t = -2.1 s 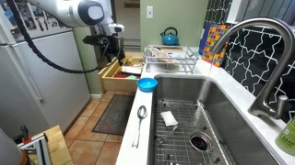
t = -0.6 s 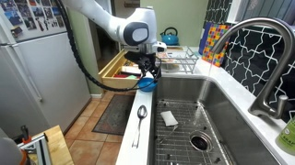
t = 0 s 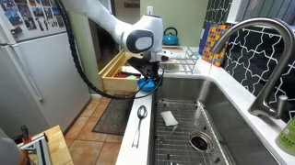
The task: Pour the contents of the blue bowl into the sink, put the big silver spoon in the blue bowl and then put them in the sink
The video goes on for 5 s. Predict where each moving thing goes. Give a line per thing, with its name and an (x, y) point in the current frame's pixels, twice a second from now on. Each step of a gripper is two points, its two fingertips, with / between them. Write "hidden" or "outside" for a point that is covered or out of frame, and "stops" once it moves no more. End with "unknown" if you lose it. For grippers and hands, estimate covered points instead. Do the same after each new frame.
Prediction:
blue bowl: (147, 84) (147, 84) (148, 84) (154, 79) (161, 71) (171, 78) (184, 87) (197, 80) (204, 72) (196, 87) (179, 86)
gripper: (156, 90)/(147, 83) (153, 91)/(150, 89) (154, 88)/(154, 88) (163, 81)/(162, 81) (168, 77)/(167, 77) (180, 81)/(179, 81) (195, 84)/(194, 85) (206, 71)/(206, 72) (212, 60)/(211, 60) (206, 80)/(205, 80) (189, 86)/(188, 86)

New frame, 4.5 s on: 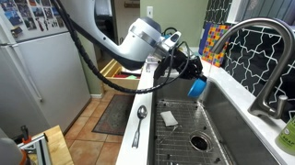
blue bowl: (197, 88) (180, 86) (163, 84) (151, 82) (147, 81) (144, 82) (144, 87) stops
gripper: (206, 79)/(206, 80) (190, 86)/(189, 86) (170, 87)/(169, 87) (161, 86)/(160, 86) (154, 83)/(153, 82) (152, 88)/(151, 87) (153, 93)/(152, 93) (157, 90)/(148, 85) (155, 88)/(139, 81) (155, 89)/(139, 82) (153, 94)/(135, 89)

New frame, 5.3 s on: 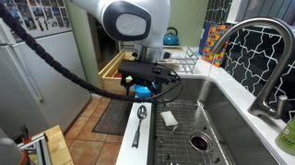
big silver spoon: (140, 125) (140, 125) (140, 125) (140, 125) (139, 125) (139, 125) (138, 124) (138, 111) (137, 85) (139, 83) (142, 102)
gripper: (150, 100)/(129, 95) (143, 118)/(119, 112) (145, 125)/(124, 121) (142, 127)/(134, 125) (139, 126)/(138, 126) (141, 128)/(135, 126) (139, 128)/(135, 128) (138, 119)/(135, 119) (138, 93)/(136, 93) (140, 85)/(138, 84) (148, 94)/(146, 94)

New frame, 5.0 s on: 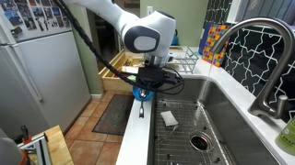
big silver spoon: (142, 102) (142, 102) (142, 102) (142, 102) (142, 102) (142, 102) (143, 102) (143, 102) (143, 94) (144, 86) (143, 84)
gripper: (148, 94)/(146, 94) (152, 93)/(151, 93) (154, 93)/(143, 91) (151, 97)/(131, 94) (153, 107)/(134, 106) (152, 105)/(138, 105) (145, 104)/(142, 104) (144, 104)/(142, 104) (143, 97)/(142, 97) (145, 90)/(143, 90) (142, 87)/(141, 87)

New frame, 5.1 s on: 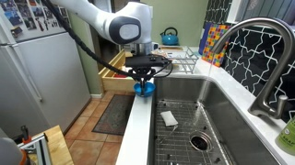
gripper: (144, 87)/(142, 87) (146, 88)/(145, 88) (146, 86)/(145, 86) (146, 83)/(145, 83) (144, 85)/(143, 85) (148, 85)/(139, 86) (154, 80)/(138, 80) (158, 81)/(142, 81) (164, 86)/(149, 83) (164, 91)/(152, 88) (160, 91)/(156, 89)

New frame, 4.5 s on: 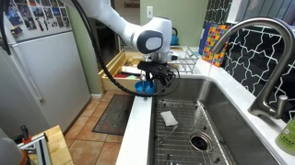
blue bowl: (145, 88) (147, 87) (149, 85) (152, 84) (157, 85) (165, 87) (167, 89) (174, 101) (181, 114) (183, 124) (184, 129)
big silver spoon: (144, 84) (145, 85) (146, 86) (147, 85) (150, 86) (156, 88) (159, 89) (165, 99) (171, 110) (174, 119) (175, 124)
gripper: (164, 92)/(152, 88) (160, 91)/(156, 89) (159, 90)/(157, 89) (160, 87)/(160, 87) (164, 89)/(163, 89) (173, 94)/(172, 94) (175, 96)/(174, 95) (181, 106)/(180, 106) (191, 133)/(191, 132) (191, 140)/(191, 139) (190, 140)/(190, 139)

